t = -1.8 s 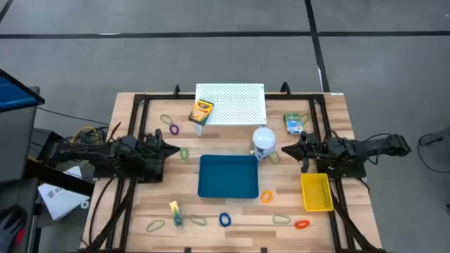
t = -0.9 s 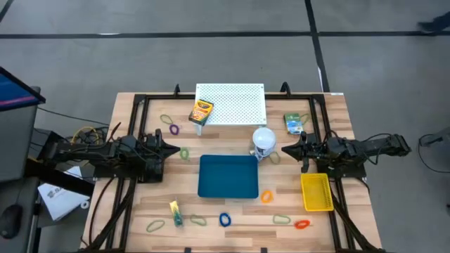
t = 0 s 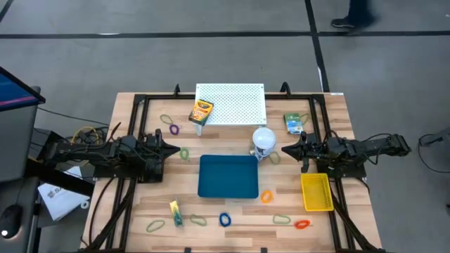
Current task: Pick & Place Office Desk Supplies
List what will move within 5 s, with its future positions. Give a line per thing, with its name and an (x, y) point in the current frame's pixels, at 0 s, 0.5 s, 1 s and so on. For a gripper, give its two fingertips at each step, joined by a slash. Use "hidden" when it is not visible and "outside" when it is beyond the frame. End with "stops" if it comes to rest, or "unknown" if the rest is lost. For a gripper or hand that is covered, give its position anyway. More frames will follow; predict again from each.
robot's left gripper: (181, 149)/(181, 149) (180, 147)/(180, 147) (178, 146)/(178, 146) (183, 160)/(183, 160) (182, 127)/(182, 127) (178, 134)/(177, 137) (164, 216)/(169, 222) (170, 243)/(183, 244) (170, 221)/(183, 221) (170, 216)/(182, 217) (171, 212)/(183, 212)
robot's right gripper: (281, 148)/(281, 148) (281, 148)/(281, 148) (281, 148)/(281, 148) (285, 139)/(285, 139) (291, 127)/(291, 127) (295, 123)/(294, 123) (300, 122)/(298, 122) (302, 124)/(300, 124) (308, 123)/(305, 123) stops

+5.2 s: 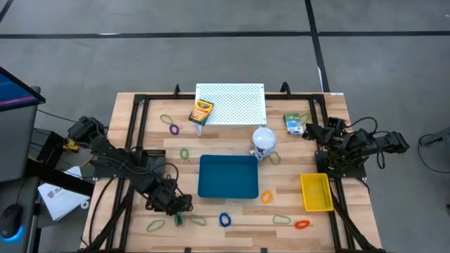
green and blue crayon box: (176, 214) (176, 214) (179, 216) (203, 198) (228, 175) (238, 153) (234, 171) (229, 178) (215, 181) (209, 177) (209, 176)
robot's left gripper: (171, 212)/(183, 212) (172, 212)/(181, 211) (181, 213)/(184, 212) (206, 214)/(208, 214) (233, 175)/(232, 175) (239, 151)/(240, 151) (232, 167)/(235, 166) (227, 172)/(232, 173) (211, 177)/(216, 177) (208, 171)/(212, 171) (208, 172)/(213, 173)

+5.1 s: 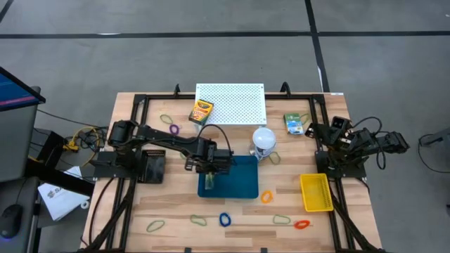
robot's left gripper: (208, 172)/(214, 173) (208, 172)/(215, 172) (206, 166)/(213, 167) (202, 150)/(209, 150) (183, 122)/(191, 121) (179, 110)/(188, 110) (181, 111)/(187, 109) (185, 116)/(188, 113) (191, 115)/(192, 112) (195, 117)/(196, 115) (195, 118)/(196, 116)

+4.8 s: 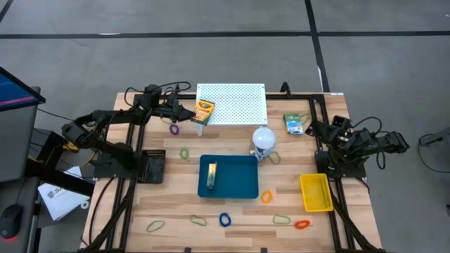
yellow Crayola crayon box: (202, 112) (203, 113) (203, 114) (202, 114) (202, 115) (203, 115) (203, 115) (198, 109) (199, 122) (203, 139) (215, 153)
robot's left gripper: (195, 118)/(196, 115) (195, 119)/(195, 117) (194, 119)/(194, 117) (193, 121)/(194, 120) (193, 121)/(194, 118) (195, 121)/(196, 119) (196, 121)/(196, 120) (191, 115)/(191, 114) (189, 126)/(188, 125) (195, 149)/(195, 148) (210, 161)/(210, 161)

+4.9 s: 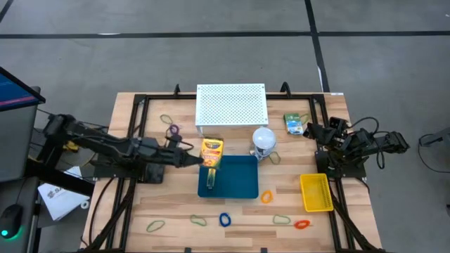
yellow Crayola crayon box: (211, 153) (233, 155) (243, 160) (237, 167) (231, 174) (227, 176) (223, 176) (220, 176) stops
robot's left gripper: (205, 160)/(205, 160) (225, 162)/(226, 162) (235, 167)/(238, 167) (233, 184)/(236, 184) (225, 179)/(227, 179) (219, 179)/(222, 179) (217, 180)/(220, 180) (214, 179)/(217, 179) (212, 179)/(217, 180) (211, 179)/(219, 180) (219, 171)/(226, 172)

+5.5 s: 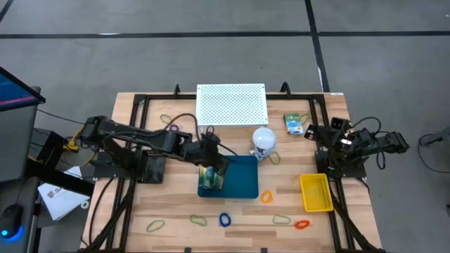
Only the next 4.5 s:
robot's left gripper: (221, 158)/(227, 162) (204, 147)/(209, 152) (191, 128)/(196, 134) (182, 125)/(186, 129) (196, 131)/(199, 134) (199, 130)/(201, 133) stops
robot's right gripper: (317, 128)/(313, 127) (322, 122)/(318, 120) (320, 118)/(316, 115) (298, 111)/(298, 111) (308, 121)/(310, 122) (296, 130)/(297, 132) (297, 133)/(298, 136) (301, 133)/(302, 136) (300, 133)/(302, 136) (298, 130)/(299, 133)

